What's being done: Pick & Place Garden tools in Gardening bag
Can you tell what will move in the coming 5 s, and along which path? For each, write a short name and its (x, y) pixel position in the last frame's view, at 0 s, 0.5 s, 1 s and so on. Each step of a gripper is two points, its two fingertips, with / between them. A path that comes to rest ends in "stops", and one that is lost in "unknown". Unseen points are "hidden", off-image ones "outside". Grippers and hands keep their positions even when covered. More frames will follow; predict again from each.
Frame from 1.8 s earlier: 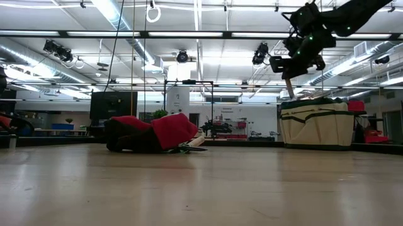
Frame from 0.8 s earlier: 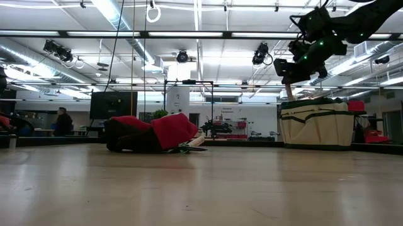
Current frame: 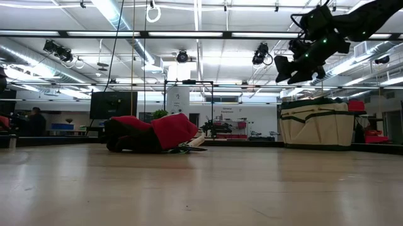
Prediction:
robot's left gripper: outside outside (186, 30)/(190, 24) (172, 71)/(179, 67) (158, 95)/(167, 93) (154, 109)/(159, 108) (148, 124)/(153, 123) (149, 126)/(154, 127) (150, 138)/(156, 140) (149, 142)/(154, 144) (150, 143)/(154, 144)
robot's right gripper: (275, 81)/(286, 82) (266, 52)/(273, 57) (263, 36)/(268, 43) (263, 37)/(269, 44) (263, 38)/(269, 45) (263, 38)/(269, 46) (263, 39)/(269, 47) stops

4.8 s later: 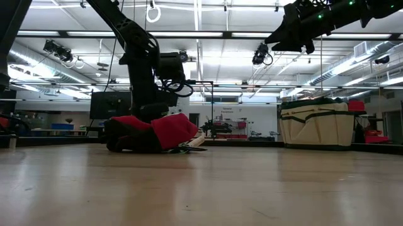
green spray bottle: (167, 137) (179, 123) (190, 109) (205, 80) (220, 41) (227, 9) hidden hidden hidden hidden hidden
robot's left gripper: (150, 143)/(153, 144) (151, 143)/(154, 144) (173, 125)/(177, 125) (196, 97)/(200, 96) (215, 55)/(220, 52) (226, 22)/(230, 16) outside outside outside outside outside
robot's right gripper: (264, 42)/(271, 48) (264, 42)/(271, 48) (264, 42)/(271, 48) (264, 41)/(271, 48) (263, 35)/(270, 41) (262, 28)/(268, 34) (264, 9)/(271, 13) outside/(272, 2) outside outside outside

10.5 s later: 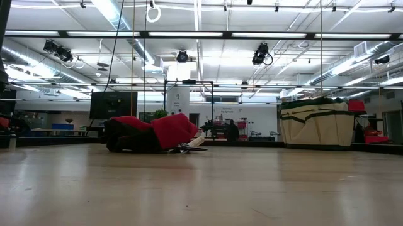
green spray bottle: hidden (242, 0) (251, 13) (263, 24) (286, 33) (303, 44) (317, 54) (320, 56) (323, 53) (330, 49) (334, 64)
robot's right gripper: outside outside (269, 17)/(270, 17) (282, 25)/(284, 26) (308, 25)/(310, 25) (331, 35)/(333, 35) (341, 39)/(343, 40) (344, 40)/(346, 41) (349, 37)/(351, 37) (356, 30)/(358, 31) (360, 48)/(362, 49)

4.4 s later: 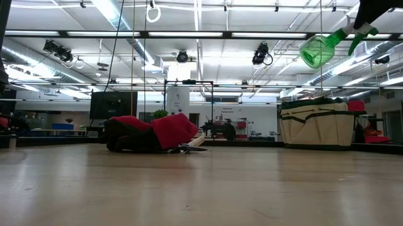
green spray bottle: (329, 46) (334, 61) (338, 75) (340, 88) (334, 91) (338, 93) (330, 101) (327, 106) stops
robot's right gripper: (356, 30)/(359, 31) (358, 42)/(360, 43) (367, 60)/(370, 60) (360, 73)/(362, 73) (352, 76)/(355, 76) (362, 77)/(364, 77) (360, 77)/(365, 77) (357, 76)/(364, 76) (329, 49)/(334, 52) (307, 34)/(311, 40) (283, 35)/(287, 41)

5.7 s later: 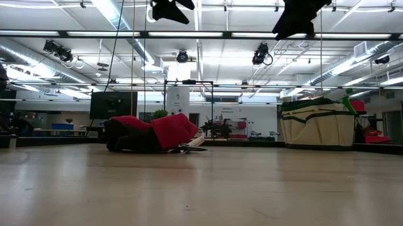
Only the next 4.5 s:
robot's left gripper: (188, 24)/(193, 9) (172, 29)/(175, 16) (171, 35)/(177, 23) (180, 51)/(190, 40) (185, 69)/(198, 59) (185, 80)/(200, 71) (189, 84)/(199, 78) (194, 81)/(195, 80) (195, 79)/(195, 79) (196, 77)/(196, 77)
robot's right gripper: (273, 33)/(276, 39) (271, 29)/(273, 35) (271, 29)/(273, 35) (270, 26)/(272, 32) (273, 25)/(276, 30) (275, 24)/(277, 28) (275, 24)/(278, 28) (277, 21)/(279, 25) (281, 14)/(283, 18) (289, 3)/(289, 3)

